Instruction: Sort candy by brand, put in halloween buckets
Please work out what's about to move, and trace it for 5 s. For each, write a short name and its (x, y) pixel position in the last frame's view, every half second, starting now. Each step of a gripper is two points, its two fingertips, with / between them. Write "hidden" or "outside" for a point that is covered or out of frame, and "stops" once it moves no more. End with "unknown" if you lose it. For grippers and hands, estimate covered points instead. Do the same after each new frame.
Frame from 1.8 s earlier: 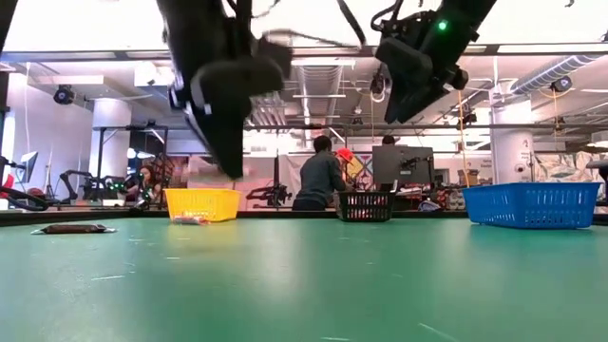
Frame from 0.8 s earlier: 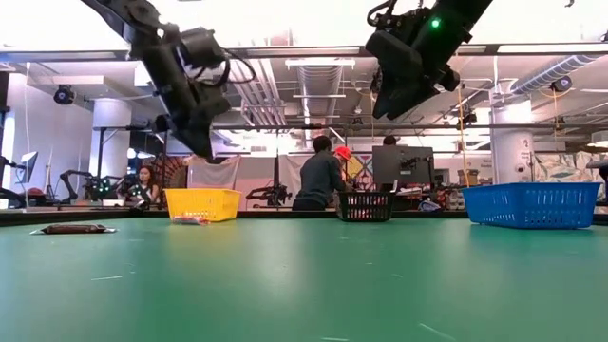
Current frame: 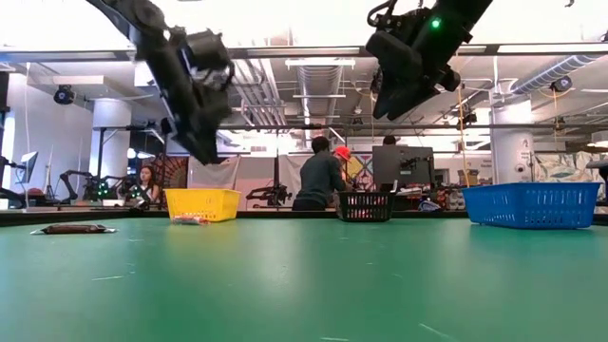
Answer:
dark brown candy bar: (74, 229) (74, 229) (74, 229) (75, 230) (82, 226) (124, 201) (192, 159) (214, 162) (237, 165) hidden hidden
robot's left gripper: (206, 164)/(214, 164) (148, 116)/(138, 112) (101, 198)/(93, 202) (89, 229)/(75, 236) (86, 241)/(80, 244) (148, 187)/(145, 187) (191, 145)/(191, 145) (194, 141)/(194, 141) (196, 139)/(196, 139) (201, 124)/(199, 125) (205, 126)/(204, 130)
robot's right gripper: (377, 117)/(389, 119) (377, 118)/(389, 119) (378, 128)/(389, 130) (371, 123)/(382, 126) (371, 123)/(382, 126) (369, 123)/(381, 127) (292, 134)/(297, 139) (215, 136)/(225, 135) (201, 146)/(202, 146) (399, 138)/(399, 137) (485, 155)/(490, 152)

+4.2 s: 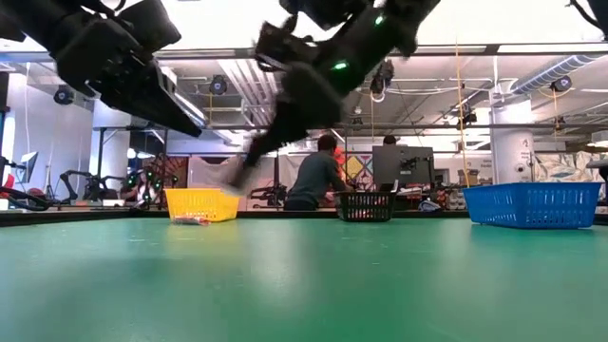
red and silver wrapped candy: (190, 220) (190, 220) (190, 220) (190, 220) (190, 220) (188, 220) (182, 220) (176, 220) (197, 190) (236, 140) (269, 109)
robot's left gripper: (199, 134)/(197, 133) (205, 121)/(204, 123) (206, 130)/(205, 131) (208, 170)/(204, 172) (198, 210)/(191, 216) (200, 216)/(193, 221) (197, 215)/(190, 220) (192, 227)/(186, 230) (187, 222)/(187, 222) (241, 138)/(241, 138) (292, 51)/(292, 51)
robot's right gripper: (240, 154)/(241, 154) (452, 137)/(452, 137) (487, 160)/(498, 154) (428, 157)/(443, 153) (424, 160)/(439, 157) (426, 162)/(441, 158) (433, 171)/(447, 166) (430, 171)/(444, 167) (430, 171)/(443, 167) (374, 161)/(383, 161) (302, 95)/(310, 99)

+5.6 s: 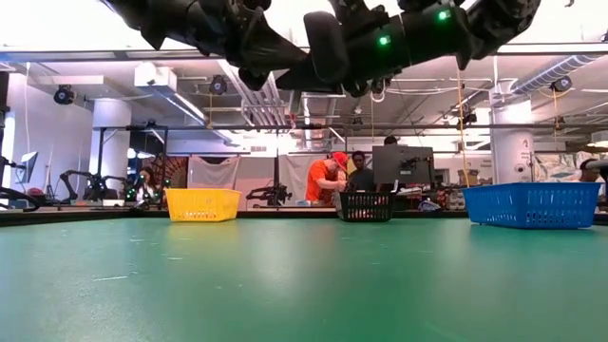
red and silver wrapped candy: (295, 105) (294, 105) (256, 120) (219, 136) hidden hidden hidden hidden hidden hidden hidden
robot's left gripper: (306, 58)/(306, 58) (298, 54)/(297, 45) (247, 2)/outside outside (219, 1)/outside (216, 21)/(213, 4) (196, 3)/outside outside (144, 24)/(125, 7) (152, 46)/(135, 32) (153, 45)/(135, 31)
robot's right gripper: (280, 84)/(282, 85) (282, 86)/(283, 87) (240, 94)/(242, 95) (211, 128)/(212, 128) (197, 157)/(203, 159) (212, 144)/(224, 146) (286, 87)/(292, 94) (386, 52)/(386, 59) (446, 28)/(443, 33) (476, 11)/(473, 15) (471, 27)/(469, 31)

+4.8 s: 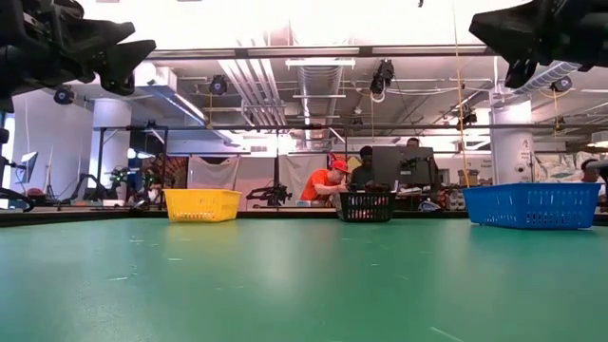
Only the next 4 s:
robot's right gripper: (469, 26)/(467, 32) (480, 47)/(475, 51) (497, 82)/(490, 86) (494, 100)/(488, 103) stops

